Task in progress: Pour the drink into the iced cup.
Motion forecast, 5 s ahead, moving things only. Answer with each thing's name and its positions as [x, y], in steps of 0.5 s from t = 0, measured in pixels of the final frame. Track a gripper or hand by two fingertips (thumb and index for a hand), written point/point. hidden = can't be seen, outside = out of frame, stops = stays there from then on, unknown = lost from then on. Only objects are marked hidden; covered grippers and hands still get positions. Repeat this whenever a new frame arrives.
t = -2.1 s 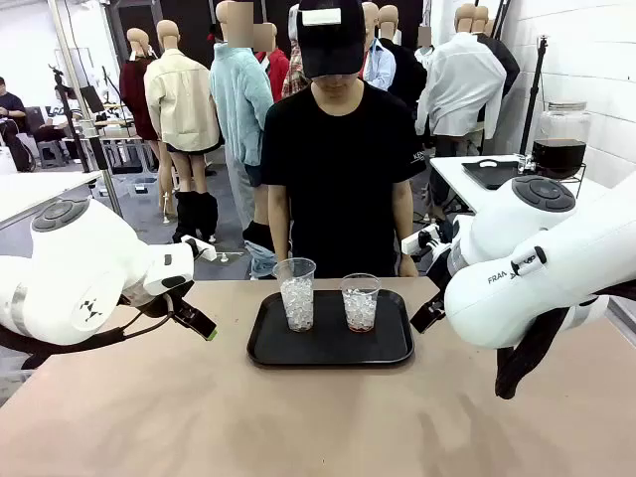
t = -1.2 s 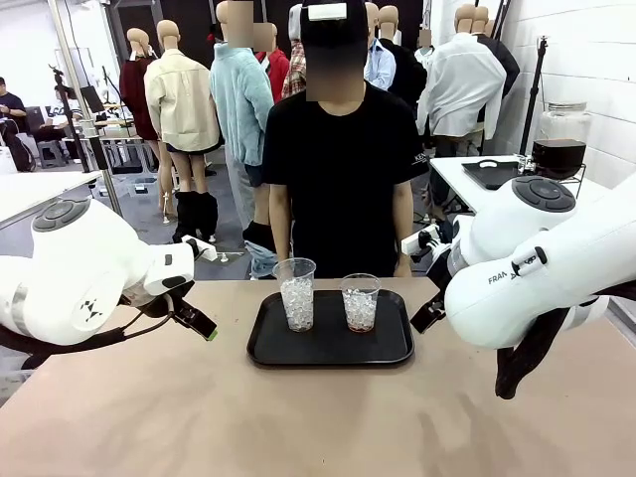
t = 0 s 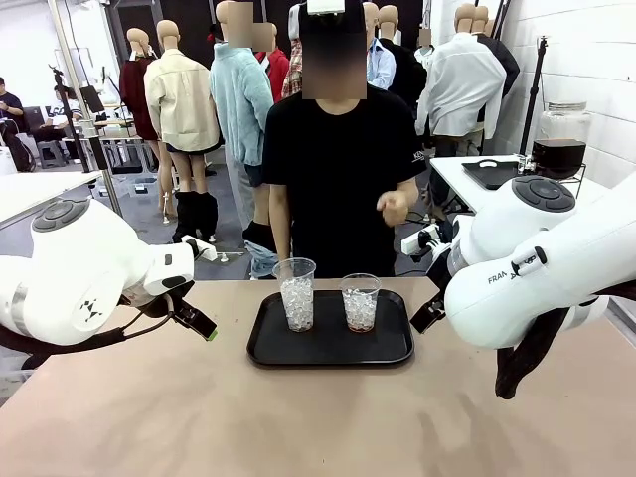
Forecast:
hand on the right: [378, 207]/[387, 214] [357, 206]/[365, 210] [346, 222]/[365, 252] [347, 221]/[365, 253] [349, 221]/[365, 253] [349, 220]/[364, 253] [349, 219]/[363, 251] [349, 215]/[363, 248] [349, 211]/[362, 244] stops
robot's right gripper: [447, 305]/[416, 327] [447, 305]/[416, 327] [447, 305]/[416, 327] [447, 305]/[416, 327] [447, 305]/[416, 327] [447, 305]/[416, 327] [468, 291]/[444, 320] [471, 270]/[473, 302] [442, 266]/[456, 296] [436, 270]/[446, 297] [429, 274]/[438, 301]

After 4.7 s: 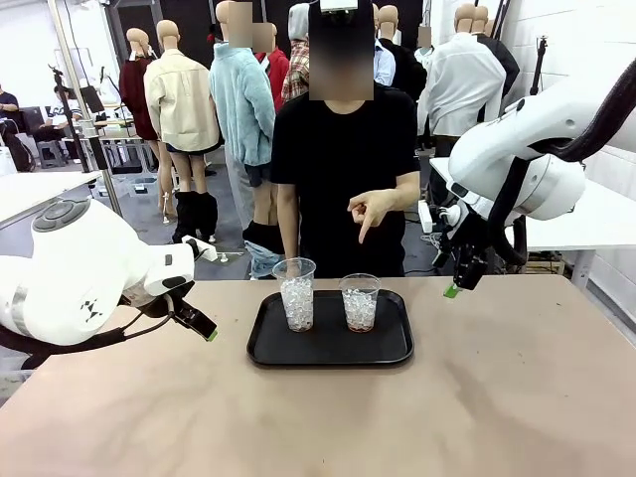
short clear plastic cup with ice: [360, 302] [360, 302] [360, 302] [360, 302] [360, 302] [360, 302] [360, 302] [360, 302] [359, 301] [359, 296] [360, 289]
hand on the right: [348, 210]/[361, 242] [348, 206]/[359, 238] [347, 208]/[359, 241] [347, 208]/[358, 242] [346, 208]/[357, 242] [346, 208]/[357, 243] [346, 210]/[358, 245] [347, 211]/[360, 246] [348, 209]/[361, 244] [361, 221]/[372, 250] [382, 240]/[391, 261]
robot's right gripper: [436, 267]/[446, 295] [418, 282]/[427, 308] [395, 291]/[406, 314] [378, 292]/[383, 314] [371, 291]/[374, 314] [362, 297]/[365, 320] [356, 297]/[360, 319] [352, 298]/[356, 321] [350, 302]/[352, 317] [350, 303]/[353, 317] [351, 284]/[354, 300]

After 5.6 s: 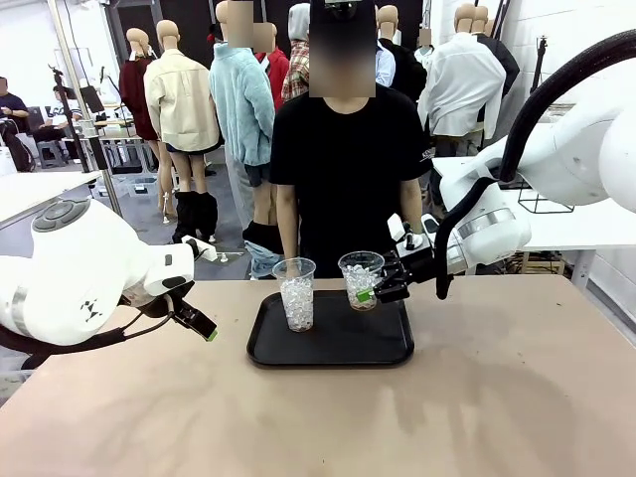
short clear plastic cup with ice: [362, 279] [371, 254] [380, 228] [388, 208] [388, 207] [388, 205] [388, 205] [368, 205] [372, 200] [392, 185] [378, 188]
hand on the left: [298, 275]/[293, 285] [299, 275]/[294, 285] [300, 275]/[295, 285] [300, 275]/[295, 285] [299, 275]/[294, 285] [298, 275]/[293, 285] [298, 275]/[293, 285] [297, 275]/[292, 285] [297, 275]/[292, 285] [294, 277]/[288, 286] [278, 283]/[272, 292]
hand on the right: [408, 264]/[414, 274] [407, 262]/[414, 271] [405, 259]/[413, 268] [399, 247]/[402, 255] [371, 219]/[378, 235] [366, 216]/[375, 232] [367, 219]/[375, 231] [352, 220]/[362, 230] [355, 213]/[367, 223] [374, 196]/[388, 205] [360, 199]/[376, 204]
robot's right gripper: [353, 281]/[356, 297] [361, 256]/[363, 272] [380, 211]/[380, 223] [381, 210]/[380, 222] [381, 210]/[380, 222] [381, 209]/[380, 221] [381, 209]/[380, 221] [385, 205]/[384, 223] [414, 210]/[411, 227] [435, 248]/[434, 267] [457, 276]/[444, 296]

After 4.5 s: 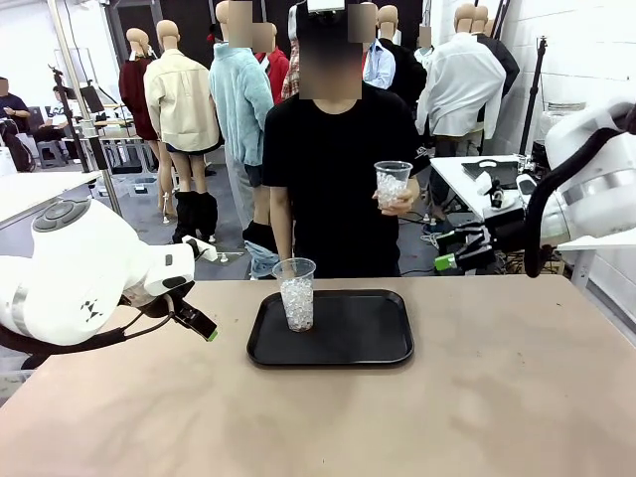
short clear plastic cup with ice: [392, 185] [378, 188] [373, 189] [401, 185] [436, 179] [460, 173] [479, 182] [498, 191] [506, 190] [512, 189] [512, 189]
hand on the left: [294, 277]/[288, 286] [278, 283]/[272, 292] [277, 283]/[271, 292] [306, 280]/[301, 289] [343, 276]/[338, 285] [430, 241]/[428, 249] [499, 188]/[501, 193] [526, 153]/[532, 159] [526, 150]/[533, 158] stops
hand on the right: [374, 196]/[388, 205] [360, 199]/[376, 204] [356, 200]/[373, 205] [386, 194]/[404, 199] [423, 185]/[444, 190] [448, 177]/[467, 183] [468, 181]/[484, 187] [487, 187]/[504, 193] [494, 186]/[512, 192] [500, 185]/[518, 191] [500, 185]/[518, 191]
robot's right gripper: [435, 248]/[434, 267] [457, 276]/[444, 296] [510, 284]/[479, 292] [548, 293]/[510, 291] [560, 295]/[520, 291] stops

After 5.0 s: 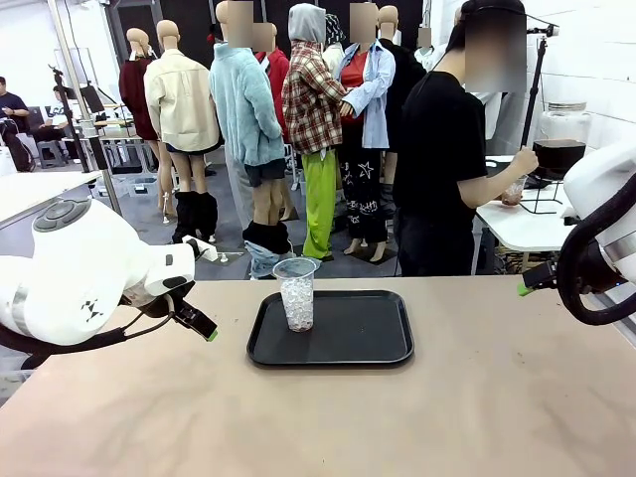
short clear plastic cup with ice: [512, 189] [512, 189] [511, 189] [510, 188] [509, 188] [509, 188] [510, 188] [502, 191] [494, 168] [502, 169] [508, 172]
hand on the left: [527, 147]/[537, 156] [527, 146]/[537, 155] [528, 146]/[538, 155] [528, 146]/[538, 155] [528, 146]/[538, 155] [528, 146]/[537, 155] [525, 151]/[533, 159] [525, 153]/[532, 159] [478, 219]/[475, 229] [451, 242]/[445, 250] [424, 249]/[418, 256]
hand on the right: [500, 185]/[518, 191] [500, 185]/[518, 191] [500, 185]/[517, 191] [499, 185]/[517, 191] [498, 185]/[516, 191] [498, 185]/[516, 191] [498, 185]/[510, 193] [491, 186]/[499, 196] [485, 163]/[496, 174] [494, 163]/[505, 175] outside

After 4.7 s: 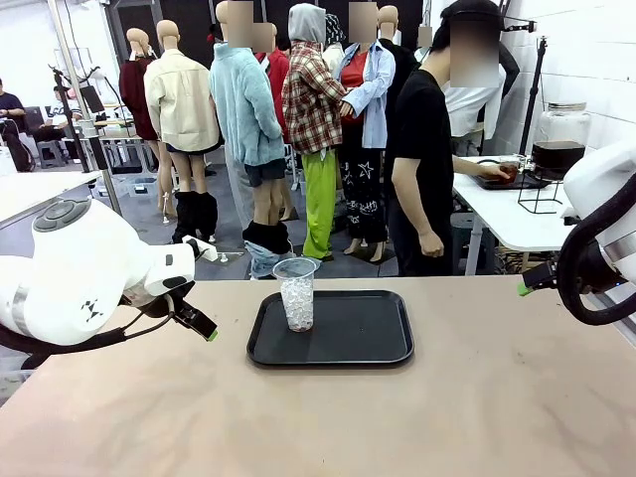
hand on the left: [442, 247]/[436, 254] [412, 250]/[406, 257] [382, 252]/[377, 259] [350, 258]/[345, 264] [324, 264]/[319, 269] [308, 270]/[303, 276] [297, 273]/[291, 281] [295, 274]/[290, 282] [304, 272]/[298, 281] [288, 193]/[283, 206] [288, 201]/[280, 230]
hand on the right: [499, 165]/[510, 177] outside outside outside [426, 266]/[434, 271] [421, 272]/[429, 278] [417, 274]/[427, 281] [412, 277]/[421, 285] [417, 279]/[424, 287] stops

